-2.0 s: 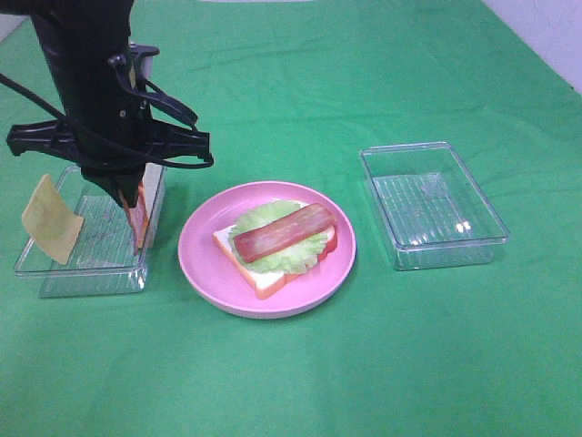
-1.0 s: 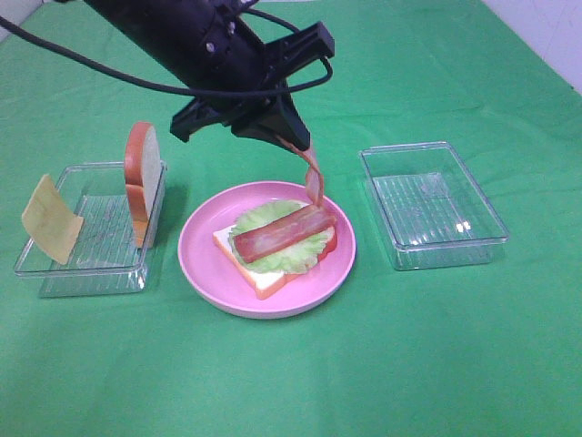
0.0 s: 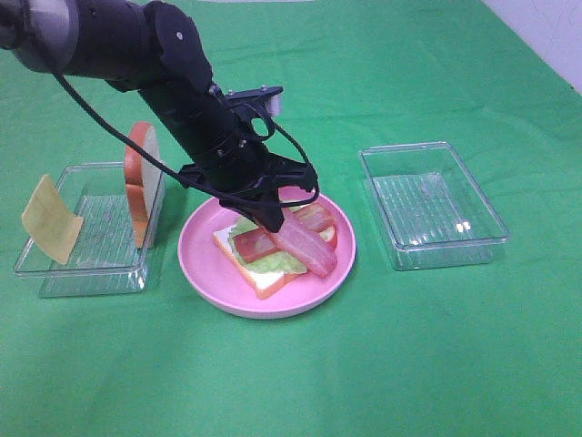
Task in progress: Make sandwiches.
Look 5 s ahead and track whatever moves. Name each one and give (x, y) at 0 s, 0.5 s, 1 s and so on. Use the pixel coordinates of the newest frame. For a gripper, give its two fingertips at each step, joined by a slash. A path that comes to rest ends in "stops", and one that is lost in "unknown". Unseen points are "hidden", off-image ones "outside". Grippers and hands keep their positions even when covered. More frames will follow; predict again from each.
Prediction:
bacon strip: (300, 243) (289, 235) (282, 233) stops
yellow cheese slice: (52, 220) (52, 220) (52, 220) (52, 220) (52, 220) (52, 220) (52, 220) (52, 220) (52, 220) (50, 216) (43, 196)
black robot gripper: (270, 230)/(278, 231) (247, 216)/(295, 223) (228, 176)/(303, 187) (165, 57)/(255, 70) (44, 48)/(137, 51) (14, 125)/(66, 127) (0, 186)/(45, 186) (0, 210)/(64, 209) (5, 215)/(67, 212) (19, 211)/(42, 209) (22, 193)/(35, 193)

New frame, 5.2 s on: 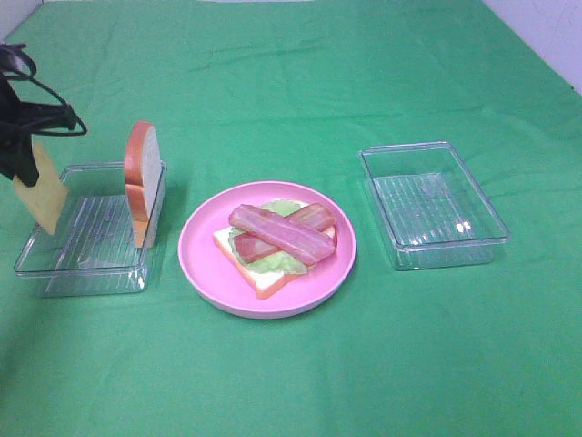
yellow cheese slice: (40, 188) (108, 41) (259, 92) (312, 189) (291, 228) (280, 237) (277, 240) stops
black robot gripper: (23, 186)/(32, 187) outside (291, 120)/(300, 118) (300, 189)/(309, 188) (273, 223)/(280, 224) (224, 160)/(260, 162) (171, 67)/(247, 69) (96, 86)/(184, 80) (88, 151)/(174, 145) (111, 172)/(162, 168) (116, 159)/(143, 160)

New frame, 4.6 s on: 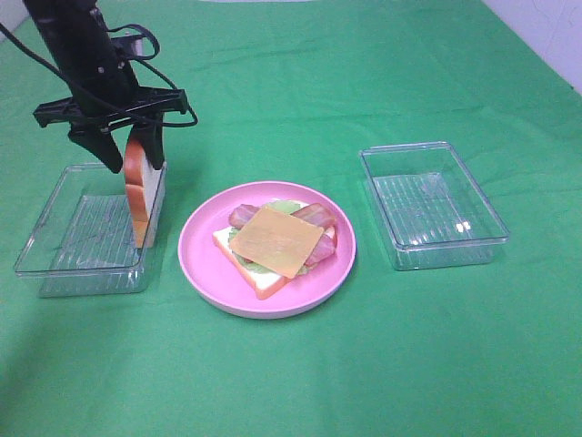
white bread slice: (142, 183) (132, 173) (168, 120) (237, 97) (295, 188) (292, 210) (277, 226) stops
black robot gripper: (116, 173)/(158, 169) (116, 156)/(139, 158) (145, 101)/(168, 105) (210, 76)/(233, 78) (271, 164)/(293, 167) (262, 184)/(285, 190) (205, 176)/(284, 174) (130, 71)/(219, 87) outside outside outside

